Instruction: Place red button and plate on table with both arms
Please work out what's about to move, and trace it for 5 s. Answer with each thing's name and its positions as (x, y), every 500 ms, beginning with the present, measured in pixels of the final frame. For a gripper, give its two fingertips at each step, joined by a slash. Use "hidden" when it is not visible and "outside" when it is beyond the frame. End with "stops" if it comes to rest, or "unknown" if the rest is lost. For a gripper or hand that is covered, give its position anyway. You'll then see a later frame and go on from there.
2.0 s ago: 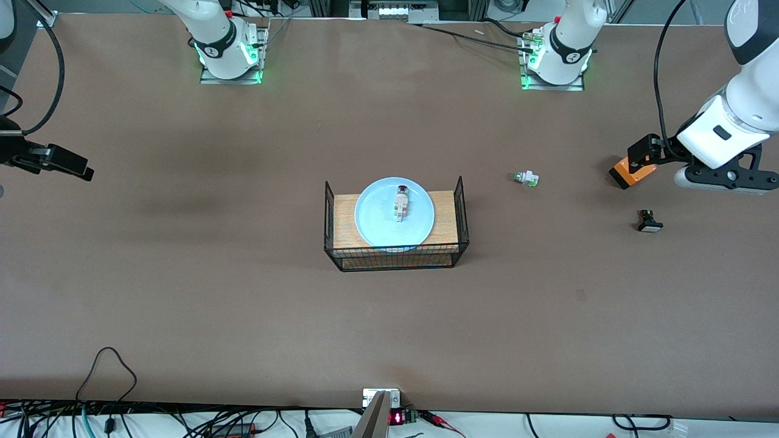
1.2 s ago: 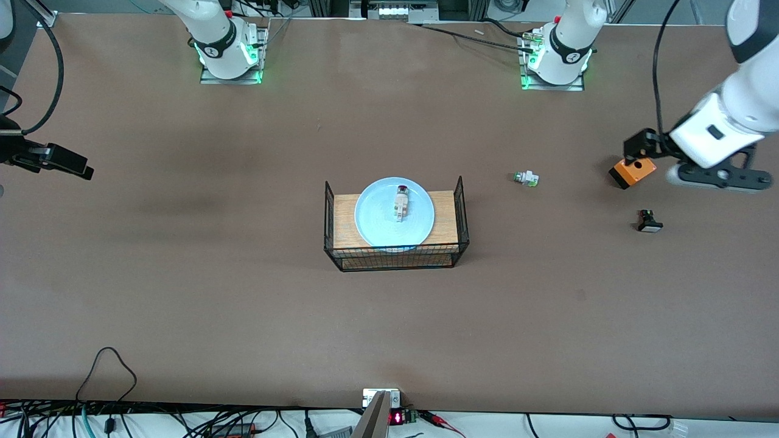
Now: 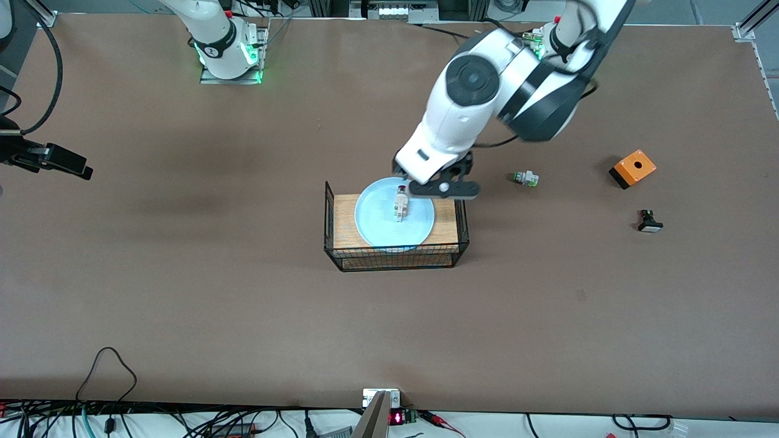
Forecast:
red button with white body: (400, 203) hidden hidden hidden hidden (539, 191) (616, 226) (602, 231) (589, 235) (581, 237) (581, 237)
robot's left gripper: (407, 175)/(447, 176) (383, 198)/(421, 200) (383, 205)/(415, 207) (391, 204)/(404, 205) (433, 174)/(448, 174) (534, 197)/(550, 197) (606, 225)/(621, 227) (600, 232)/(613, 234) (579, 236)/(591, 239) (574, 235)/(587, 238) (569, 232)/(600, 239)
robot's right gripper: (41, 169)/(88, 175) (41, 169)/(88, 176) (41, 170)/(88, 177) (43, 170)/(89, 178) (57, 174)/(101, 181) (108, 164)/(145, 185) (186, 153)/(213, 185) (227, 173)/(245, 207) (280, 171)/(293, 205) (311, 162)/(327, 193) (337, 159)/(355, 188)

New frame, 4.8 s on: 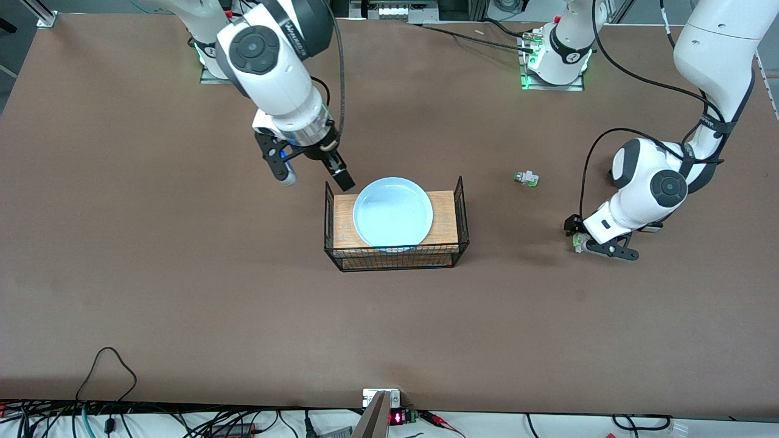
light blue plate: (393, 214) (393, 214) (393, 214) (393, 214) (393, 214) (393, 214) (396, 215) (397, 215) (396, 215) (384, 211) (376, 202)
robot's left gripper: (569, 233)/(595, 239) (581, 228)/(615, 236) (595, 214)/(635, 222) (628, 200)/(676, 205) (650, 190)/(700, 189) (650, 180)/(700, 178) (652, 180)/(701, 178) (650, 180)/(699, 178) (646, 179)/(695, 178) (640, 177)/(689, 177) (637, 174)/(687, 174)
robot's right gripper: (332, 157)/(350, 187) (344, 168)/(364, 195) (349, 181)/(370, 207) (352, 183)/(371, 207) (355, 185)/(372, 205) (359, 192)/(369, 204) (364, 196)/(367, 199) (368, 194)/(369, 195) (367, 192)/(367, 192) (356, 181)/(357, 182) (350, 169)/(351, 170)

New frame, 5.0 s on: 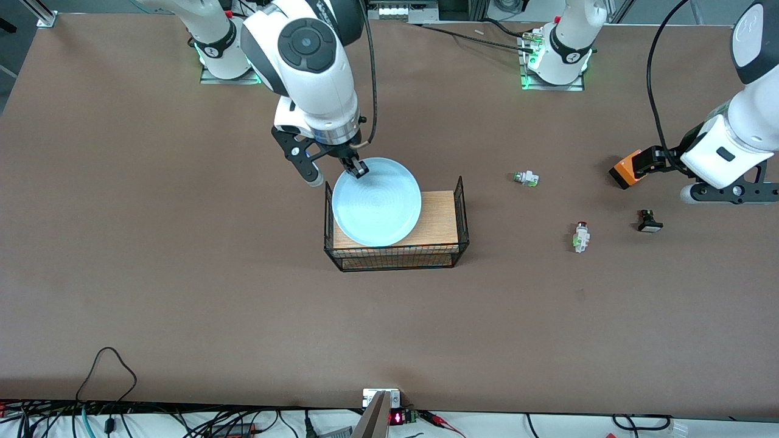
light blue plate: (376, 202) (357, 192) (304, 190) (221, 195) (199, 205) (202, 220) (210, 231) (219, 242) (225, 249) stops
robot's right gripper: (350, 169)/(351, 170) (330, 159)/(331, 160) (262, 164)/(264, 165) (171, 184)/(172, 185) (153, 201)/(154, 201) (161, 218)/(163, 218) (172, 232)/(173, 232) (184, 245)/(185, 245) (190, 249)/(191, 249) (192, 253)/(193, 253) (193, 253)/(205, 253)

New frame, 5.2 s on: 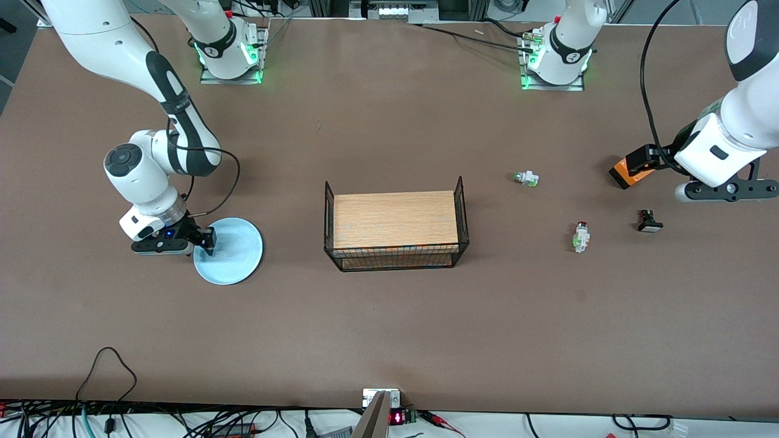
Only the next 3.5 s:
robot's right gripper: (190, 254)/(209, 254) (172, 252)/(208, 248) (127, 235)/(169, 228) (85, 181)/(132, 179) (43, 153)/(94, 155) (26, 135)/(76, 139) (41, 142)/(93, 142) (46, 153)/(97, 154)

